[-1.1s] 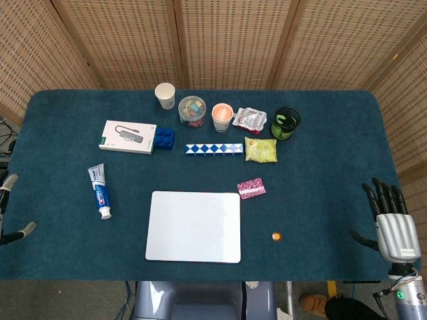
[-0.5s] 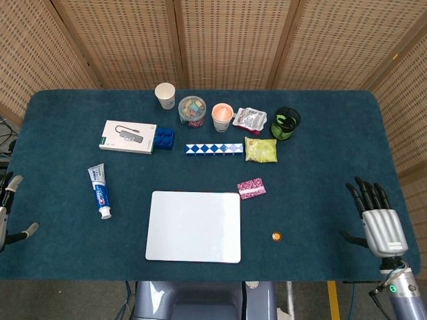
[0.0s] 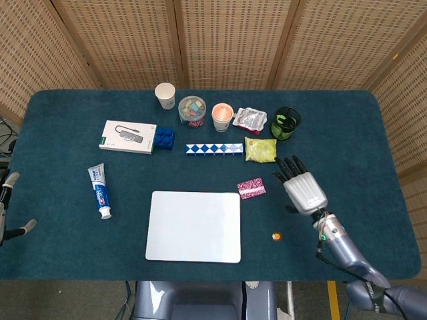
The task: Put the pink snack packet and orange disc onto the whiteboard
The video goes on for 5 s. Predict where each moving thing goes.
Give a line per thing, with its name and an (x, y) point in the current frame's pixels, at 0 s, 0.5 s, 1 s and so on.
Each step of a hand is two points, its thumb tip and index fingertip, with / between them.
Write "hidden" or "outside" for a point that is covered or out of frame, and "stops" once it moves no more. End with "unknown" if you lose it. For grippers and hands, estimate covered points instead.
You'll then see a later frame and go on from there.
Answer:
pink snack packet: (252, 189) (252, 189) (252, 189) (253, 191) (253, 192) (251, 189) (240, 198) (218, 220) (214, 225) stops
left robot hand: (35, 221)/(18, 174) (36, 219)/(19, 172) (37, 218)/(20, 172) (36, 217)/(19, 171) (35, 218)/(19, 171) (35, 218)/(19, 171) (35, 218)/(18, 172) (35, 219)/(18, 173) (38, 220)/(22, 173) (41, 221)/(26, 174) (42, 222)/(28, 175)
right robot hand: (286, 208)/(274, 173) (260, 193)/(249, 175) (259, 194)/(250, 174) (257, 197)/(251, 177) (257, 198)/(252, 180) (256, 199)/(252, 179) (248, 207)/(241, 186) (230, 228)/(220, 206) (252, 231)/(236, 201) (276, 242)/(261, 212) (282, 248)/(269, 222)

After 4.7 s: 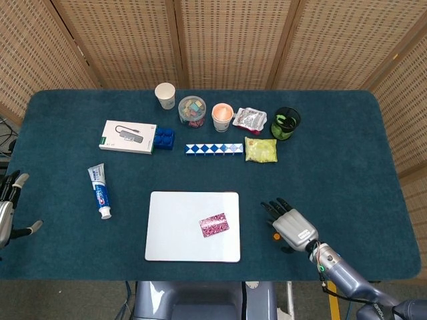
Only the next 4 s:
orange disc: (276, 236) (276, 236) (276, 236) (276, 236) (275, 238) (264, 234) (238, 230) (221, 225) (218, 221)
right robot hand: (282, 249)/(268, 222) (282, 247)/(270, 223) (281, 244)/(271, 224) (280, 243)/(273, 227) (278, 244)/(273, 230) (267, 240)/(262, 225) (240, 236)/(234, 220) (224, 231)/(212, 209) (229, 223)/(213, 191)

